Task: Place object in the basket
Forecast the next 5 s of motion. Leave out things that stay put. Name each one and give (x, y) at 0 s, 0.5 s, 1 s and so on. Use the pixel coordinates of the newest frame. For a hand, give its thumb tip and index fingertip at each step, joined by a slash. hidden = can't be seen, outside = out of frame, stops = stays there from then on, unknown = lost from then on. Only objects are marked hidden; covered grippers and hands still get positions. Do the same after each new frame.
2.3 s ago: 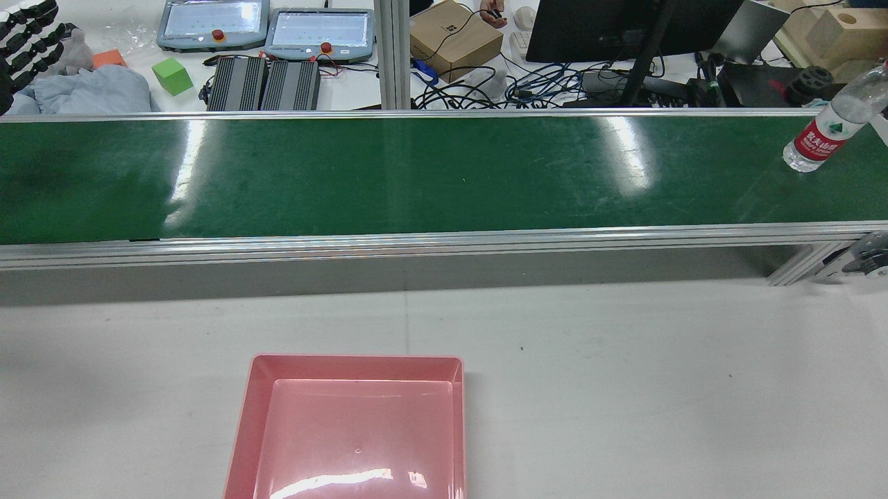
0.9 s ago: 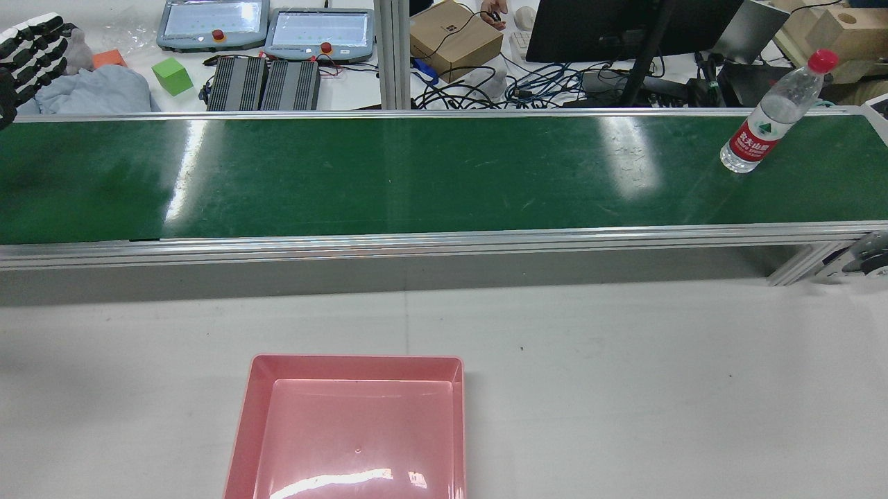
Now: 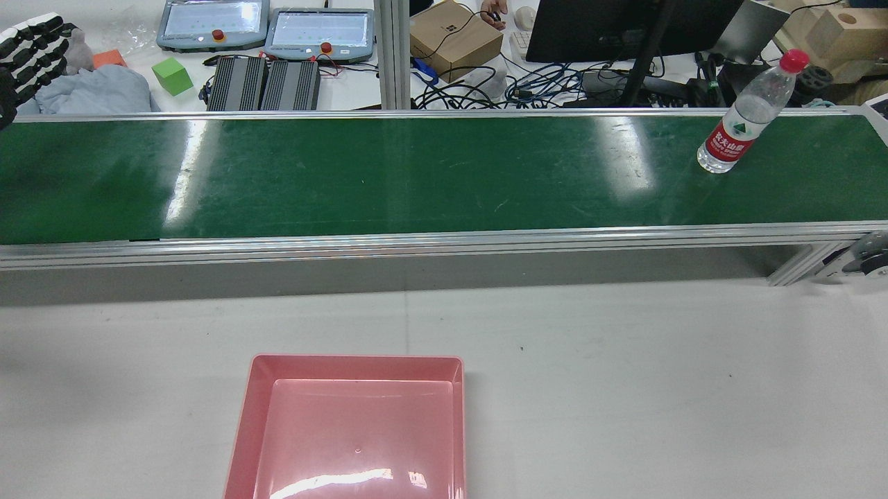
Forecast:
clear water bottle with red cap and label: (749, 115) (728, 115) (704, 115) (681, 115) (660, 115) (638, 115) (624, 115) (596, 115) (574, 115) (555, 115) (535, 115)

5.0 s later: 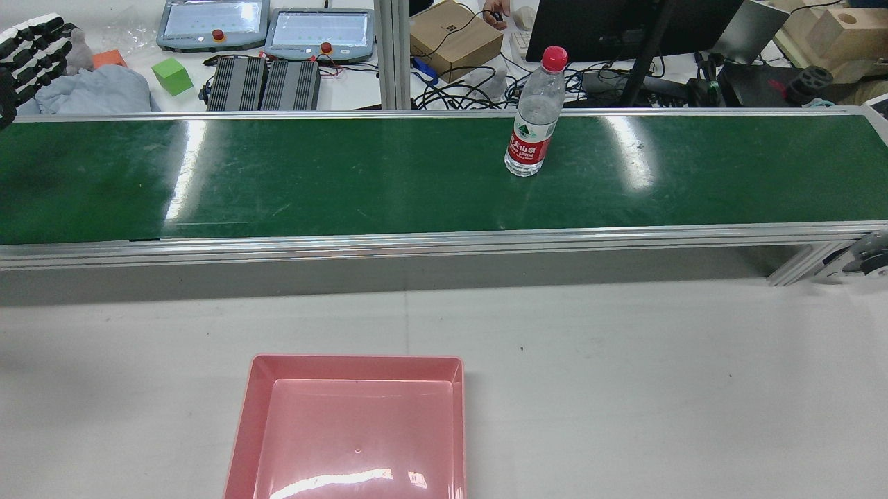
clear water bottle with red cap and label: (536, 115) (518, 115) (497, 115) (472, 115) (449, 115) (431, 115) (412, 115) (385, 115) (359, 115) (335, 115) (316, 115)
five-fingered robot hand: (3, 108)/(60, 17) (5, 109)/(63, 18) (5, 109)/(63, 16) (4, 108)/(61, 14) (4, 108)/(61, 14) (3, 108)/(60, 14) (3, 108)/(61, 15) (4, 107)/(61, 13) (46, 121)/(95, 21) (107, 142)/(144, 33) (155, 159)/(183, 43)

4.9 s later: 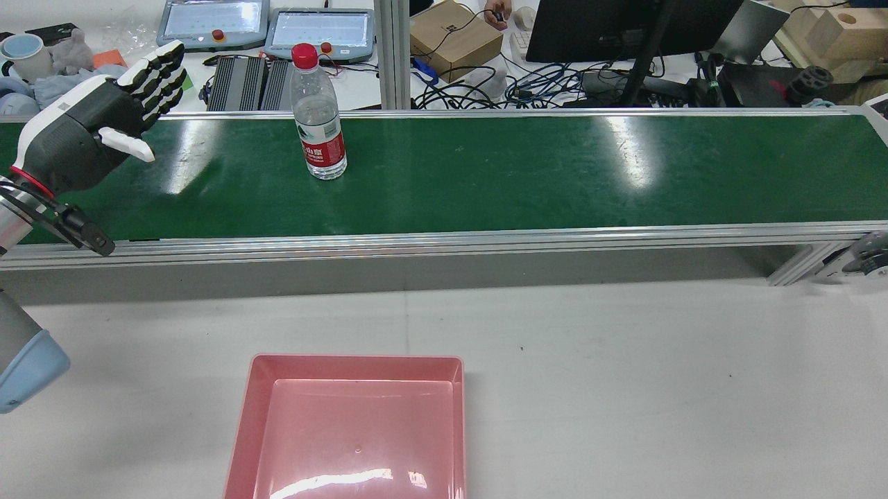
clear water bottle with red cap and label: (318, 115) (308, 115) (270, 115) (250, 115) (229, 115) (205, 115) (200, 113) (198, 110) (219, 124) (244, 174) (259, 231)
five-fingered robot hand: (153, 158)/(180, 42) (163, 162)/(190, 47) (173, 154)/(191, 37) (183, 149)/(201, 37) (195, 143)/(213, 36) (214, 134)/(233, 48) (216, 120)/(234, 106) (208, 119)/(229, 108) (213, 135)/(242, 133) (237, 191)/(266, 190) (253, 252)/(283, 251)

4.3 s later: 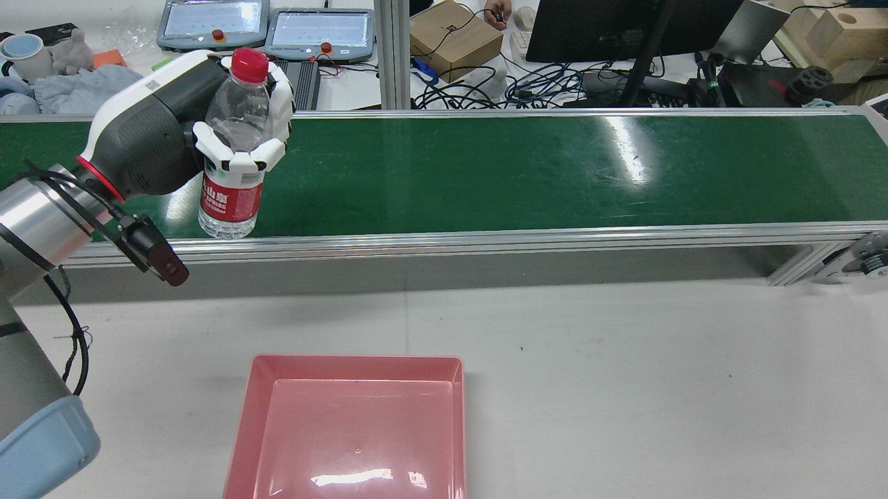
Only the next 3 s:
clear water bottle with red cap and label: (237, 147) (252, 204) (267, 261) (279, 314) (273, 318) (287, 361) (307, 426)
five-fingered robot hand: (229, 162)/(258, 161) (246, 223)/(275, 222) (262, 284)/(292, 283) (278, 341)/(309, 335) (279, 357)/(321, 293) (269, 358)/(345, 251) (271, 360)/(375, 191)

